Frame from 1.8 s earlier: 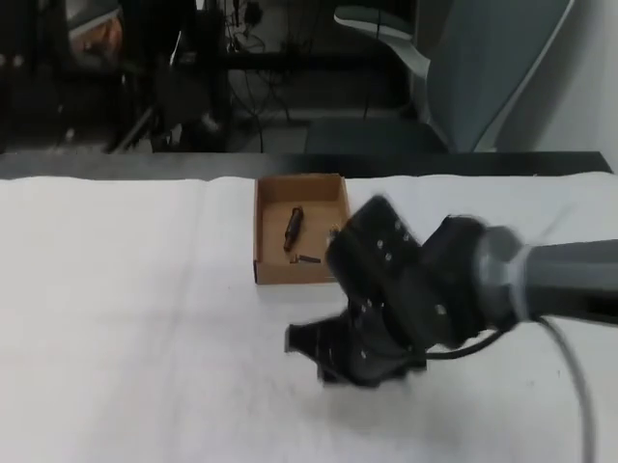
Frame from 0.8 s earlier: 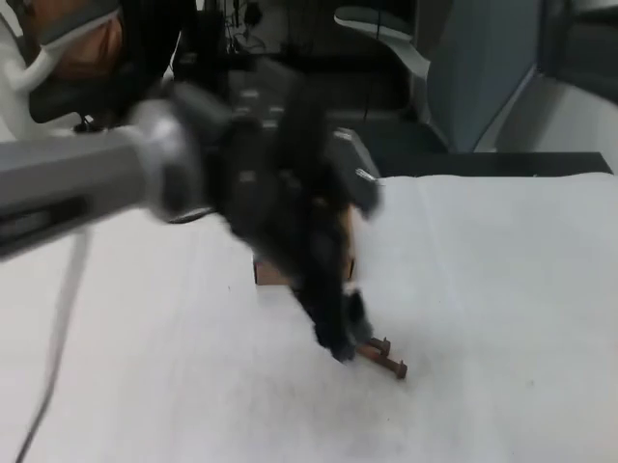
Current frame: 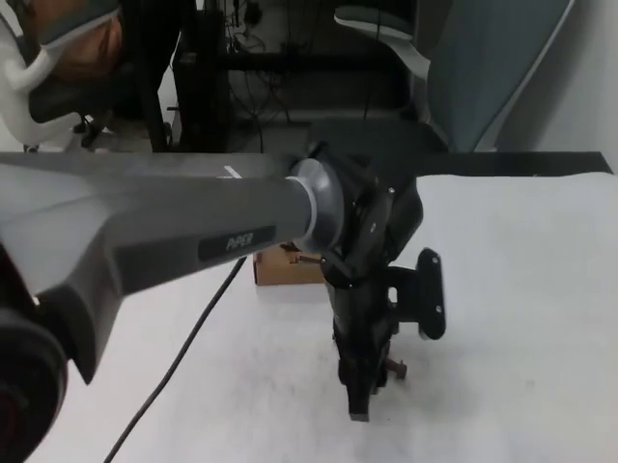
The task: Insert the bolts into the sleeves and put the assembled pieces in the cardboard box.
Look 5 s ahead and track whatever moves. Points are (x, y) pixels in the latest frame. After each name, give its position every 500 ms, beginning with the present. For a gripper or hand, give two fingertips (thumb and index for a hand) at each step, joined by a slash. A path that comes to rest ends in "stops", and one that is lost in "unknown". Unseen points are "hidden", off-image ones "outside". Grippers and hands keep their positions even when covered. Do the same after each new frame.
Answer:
rusty flanged bolt: (381, 361) hidden hidden hidden (385, 336) (384, 344) (365, 296) (334, 208) (317, 213) (313, 274) (319, 308)
black cylindrical sleeve: hidden hidden hidden hidden hidden hidden hidden (468, 261) (417, 294) (346, 337) (331, 339)
left gripper: (355, 380)/(380, 353) (363, 381)/(383, 351) (371, 383)/(386, 349) (379, 384)/(389, 347) (393, 360)/(398, 336) (398, 352)/(401, 337) (375, 295)/(370, 277) (336, 197)/(318, 172) (316, 196)/(294, 171) (310, 254)/(291, 233) (316, 287)/(300, 266)
right gripper: outside outside outside outside outside outside outside (461, 287)/(475, 260) (410, 316)/(424, 292) (339, 355)/(352, 333) (324, 355)/(337, 332)

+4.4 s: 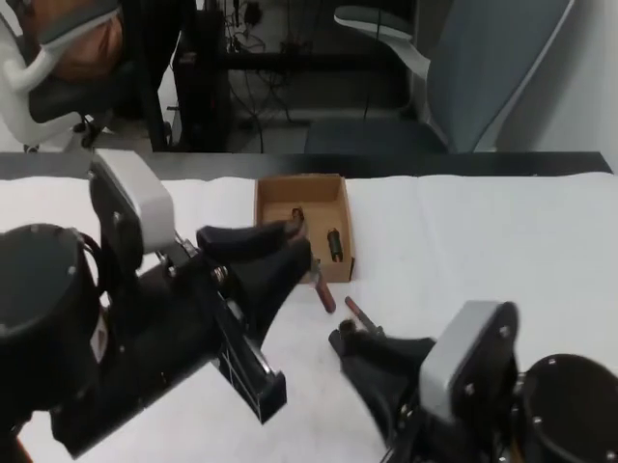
rusty flanged bolt: (312, 267) (317, 301) hidden hidden (327, 188) (317, 212) (323, 240) hidden hidden hidden (316, 241)
black cylindrical sleeve: (350, 337) (334, 339) hidden hidden (328, 189) (317, 209) (323, 236) hidden hidden hidden (315, 237)
bolt with black sleeve: (294, 229) (294, 229) (294, 229) (294, 229) (294, 229) (289, 227) (272, 223) (267, 222) hidden hidden hidden
left gripper: (309, 247)/(290, 227) (315, 281)/(298, 260) (323, 294)/(293, 263) (309, 297)/(267, 256) (216, 313)/(208, 294) (223, 344)/(210, 327) (298, 370)/(274, 345) (325, 362)/(358, 350) (315, 356)/(357, 344) (334, 338)/(349, 329) (301, 263)/(300, 247)
right gripper: (342, 355)/(355, 334) (327, 355)/(340, 332) (326, 348)/(339, 324) (330, 308)/(343, 284) (322, 192)/(332, 175) (309, 199)/(328, 194) (311, 164)/(340, 157) outside outside outside (405, 285)/(423, 270)

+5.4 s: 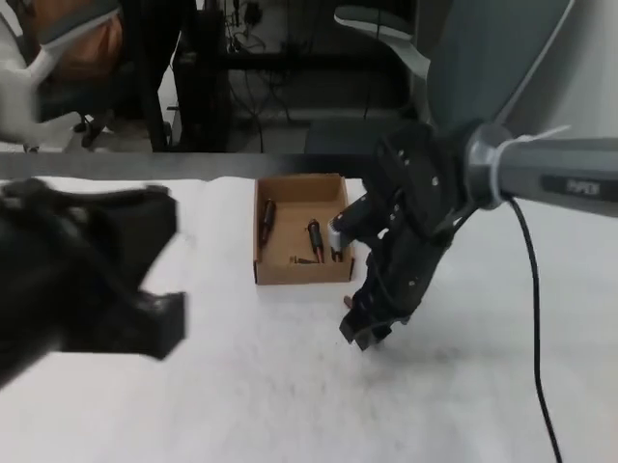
rusty flanged bolt: (365, 320) (351, 329) (351, 397) hidden hidden hidden hidden hidden hidden hidden (269, 460)
black cylindrical sleeve: (156, 197) (128, 184) (130, 182) hidden hidden hidden hidden hidden hidden hidden hidden
left gripper: (175, 208)/(164, 191) (150, 200)/(138, 182) (153, 197)/(141, 180) (45, 174)/(37, 154) outside outside outside outside outside outside outside
right gripper: (363, 344)/(382, 330) (358, 343)/(366, 325) (364, 410)/(351, 386) (311, 461)/(295, 433) outside outside outside (311, 461)/(261, 451) (313, 461)/(269, 436) (300, 461)/(255, 417) (290, 461)/(238, 413)

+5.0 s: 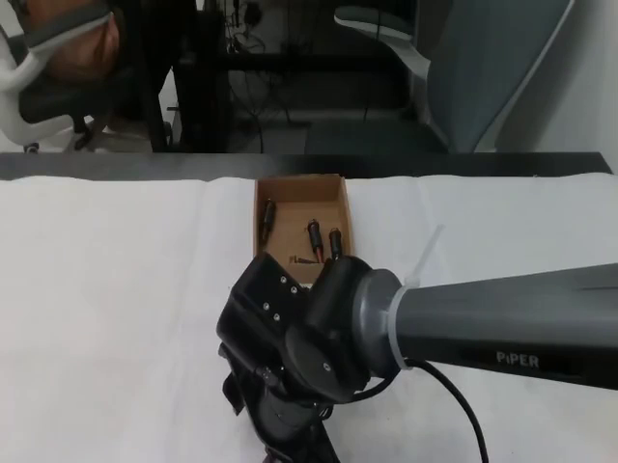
rusty flanged bolt: (269, 460) (270, 459) (247, 444) (224, 429) stops
right gripper: (290, 461)/(238, 413) (286, 461)/(237, 421) (278, 450)/(230, 403) (269, 437)/(223, 386) (261, 449)/(207, 415) (243, 449)/(191, 411) (239, 442)/(188, 404) (235, 435)/(185, 397) (223, 377)/(174, 347) (221, 253)/(174, 209) outside

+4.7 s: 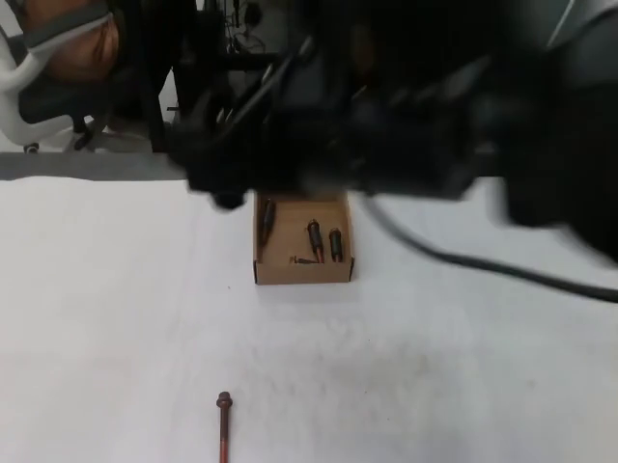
right gripper: (220, 204)/(174, 154) outside outside (522, 442)/(597, 385) (616, 367)/(616, 333) (605, 358)/(616, 342) (538, 400)/(602, 392) (546, 428)/(610, 429) (541, 441)/(604, 447) stops

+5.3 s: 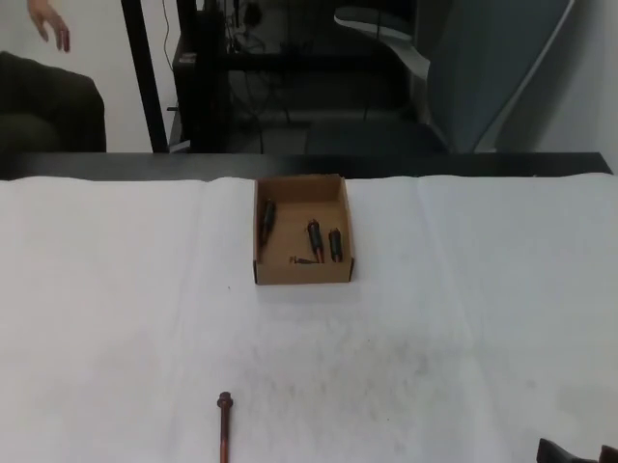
right gripper: (541, 441)/(604, 447) (541, 441)/(604, 447) (541, 441)/(604, 447) (541, 441)/(604, 447) (541, 441)/(604, 447) (541, 441)/(604, 447) (541, 441)/(604, 447) (541, 441)/(604, 447) (552, 442)/(609, 449) (566, 444)/(616, 451) (595, 440)/(616, 448)
human hand: (46, 41)/(60, 49) (65, 103)/(70, 95) (74, 97)/(79, 91) (93, 112)/(101, 110) (99, 114)/(105, 110) (100, 112)/(108, 115) (100, 110)/(108, 114) (103, 107)/(111, 112) stops

